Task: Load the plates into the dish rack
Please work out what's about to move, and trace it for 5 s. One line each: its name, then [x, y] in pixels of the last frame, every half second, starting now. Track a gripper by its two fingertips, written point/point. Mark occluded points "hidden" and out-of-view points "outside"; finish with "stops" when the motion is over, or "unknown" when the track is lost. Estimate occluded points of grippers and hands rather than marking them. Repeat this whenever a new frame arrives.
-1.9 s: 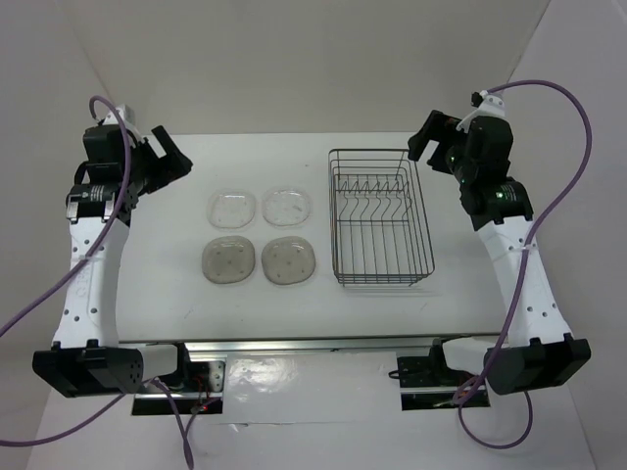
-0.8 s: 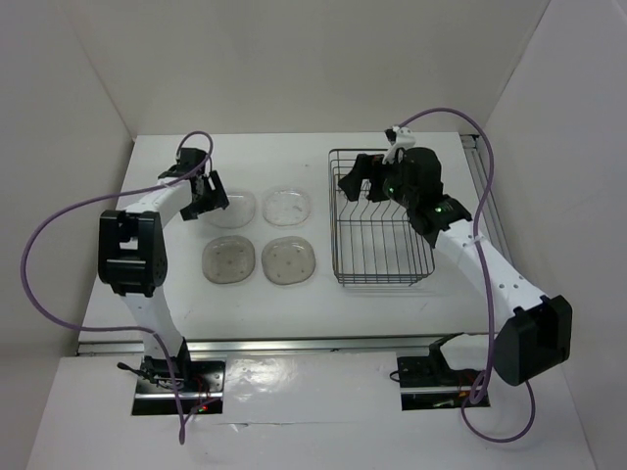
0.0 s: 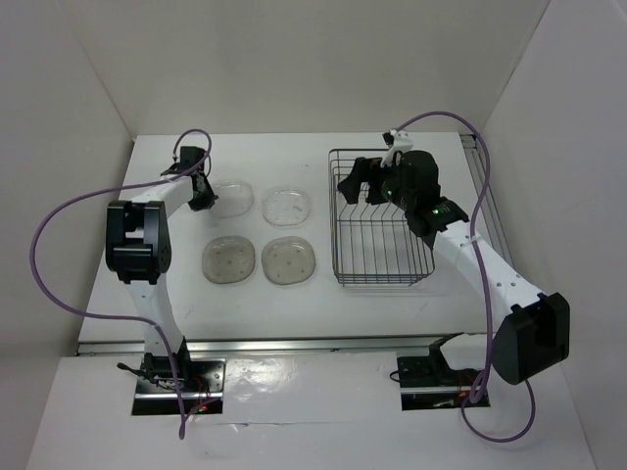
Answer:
clear glass plate: [229, 200] [219, 173] [268, 156] [273, 157] [286, 149] [372, 133] [367, 164] hidden hidden [350, 195] [350, 195]
robot's left gripper: [207, 207]/[207, 207] [193, 172]/[194, 172] [239, 154]/[240, 154] [247, 157]/[247, 157] [234, 163]/[266, 161] [206, 154]/[242, 146] [207, 164]/[242, 156] [210, 165]/[245, 158] stops
robot's right gripper: [339, 185]/[367, 181] [314, 193]/[335, 188] [283, 177]/[302, 164] [291, 164]/[293, 162] [305, 153]/[305, 153] [395, 146]/[395, 146] [382, 184]/[382, 184] [375, 184]/[375, 184] [368, 190]/[368, 190] [361, 193]/[369, 196] [349, 185]/[373, 192]

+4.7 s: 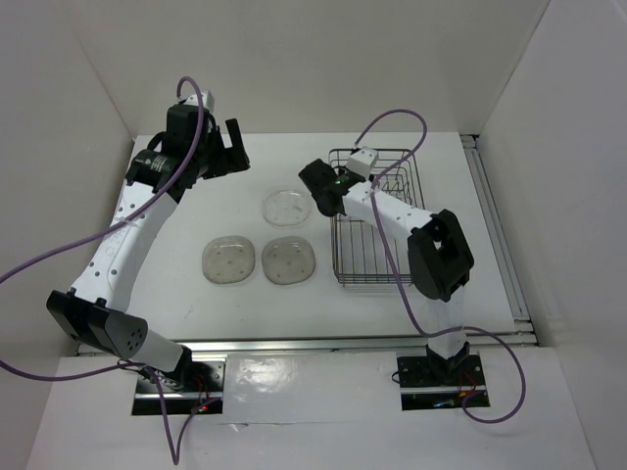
clear glass plate: [286, 207] [286, 207] [286, 207] [285, 207] [283, 205] [278, 188] [281, 157] [300, 166] [330, 158] [400, 150] [376, 183]
robot's left gripper: [213, 166]/[247, 159] [218, 170]/[251, 163] [241, 201]/[268, 197] [251, 208]/[272, 204] [264, 203]/[267, 203] [249, 187]/[250, 187] [254, 147]/[255, 147] [276, 155]/[277, 155] [249, 156]/[280, 153] [229, 153]/[262, 146] [219, 156]/[253, 149]
robot's right gripper: [359, 194]/[369, 198] [345, 178]/[372, 185] [347, 161]/[385, 169] [338, 173]/[377, 174] [352, 169]/[391, 172] [332, 180]/[365, 173] [326, 170]/[343, 160] [316, 166]/[324, 162] [348, 151]/[348, 151] [428, 155]/[429, 155] [397, 179]/[398, 180]

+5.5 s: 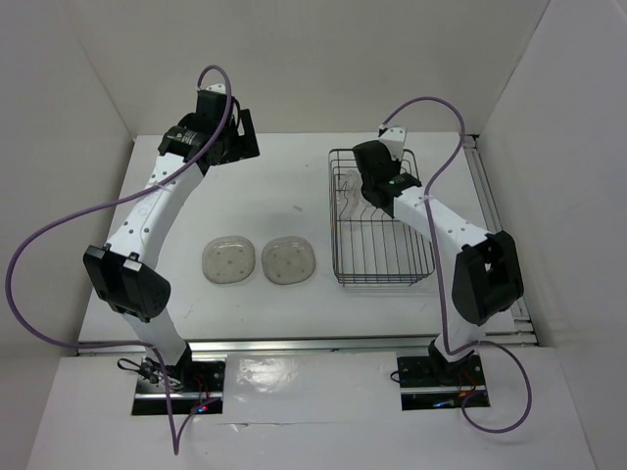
smoky grey glass plate: [228, 259] [228, 259] [228, 259] [228, 259] [228, 259] [232, 260] [239, 248] [247, 231] [256, 218] [274, 222] [313, 206]
robot's left gripper: [219, 156]/[253, 149] [220, 157]/[253, 150] [213, 187]/[244, 179] [192, 253]/[223, 242] [195, 290]/[222, 273] [206, 284]/[218, 275] [208, 272]/[211, 270] [194, 242]/[195, 241] [229, 223]/[230, 223] [240, 227]/[241, 226] [226, 234]/[250, 226]
robot's right gripper: [388, 178]/[388, 178] [370, 177]/[393, 181] [372, 170]/[401, 175] [372, 166]/[407, 171] [349, 185]/[383, 183] [342, 188]/[376, 183] [345, 186]/[379, 181] [324, 194]/[354, 183] [289, 221]/[307, 204] [286, 216]/[287, 215] [363, 159]/[366, 159]

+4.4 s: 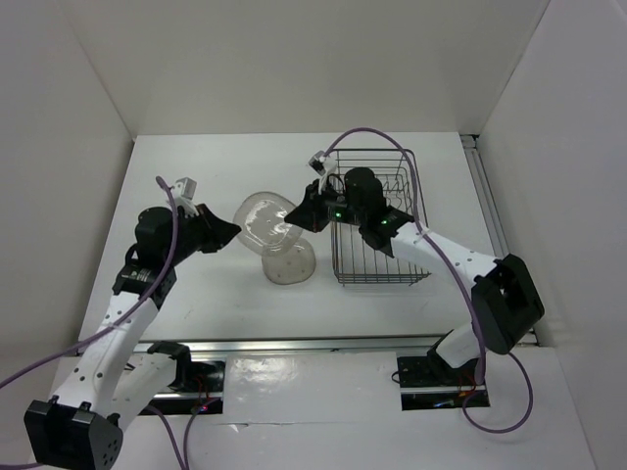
smoky grey glass plate: [267, 224] [307, 209] [346, 193] [385, 177] [372, 194] [372, 194] [372, 194] [372, 194] [372, 194] [372, 194] hidden
smoky grey glass plate: [288, 260] [288, 260] [288, 260] [288, 260] [288, 260] [288, 260] [288, 260] [288, 259] [289, 243] [275, 214] [289, 228]
robot's left gripper: [240, 227]/[241, 227] [225, 235]/[250, 227] [229, 238]/[253, 229] [228, 239]/[251, 230] [223, 241]/[247, 231] [226, 249]/[250, 237] [243, 268]/[268, 258] [260, 259]/[275, 254] [261, 247]/[261, 247] [246, 212]/[246, 212] [259, 225]/[259, 225]
robot's right gripper: [286, 217]/[287, 216] [343, 170]/[346, 169] [412, 165]/[415, 165] [401, 175]/[404, 176] [383, 181]/[405, 184] [388, 177]/[419, 183] [393, 159]/[427, 169] [382, 176]/[416, 183] [368, 173]/[402, 177] [313, 204]/[333, 188] [297, 223]/[312, 208]

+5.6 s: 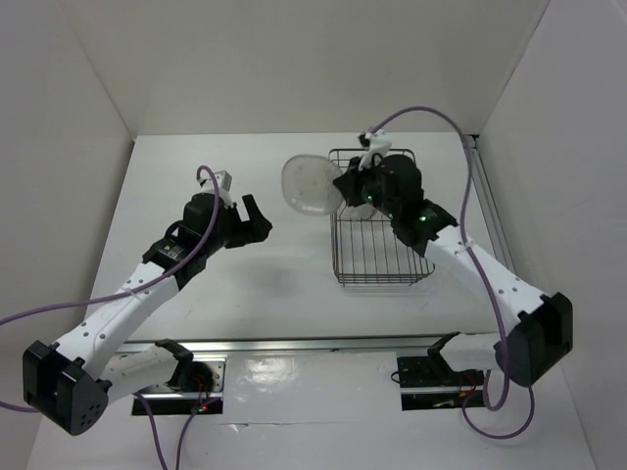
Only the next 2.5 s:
smoky grey glass plate: [312, 185] [413, 147] [411, 175] [405, 187] [401, 194] [401, 194]
robot's left gripper: [241, 229]/[270, 223] [240, 230]/[268, 224] [243, 232]/[272, 226] [243, 231]/[271, 225] [242, 231]/[271, 225] [222, 199]/[254, 190]
robot's right gripper: [337, 179]/[337, 179] [438, 158]/[438, 158] [438, 174]/[438, 174] [428, 183]/[428, 183] [413, 184]/[442, 188] [446, 135]/[485, 152]

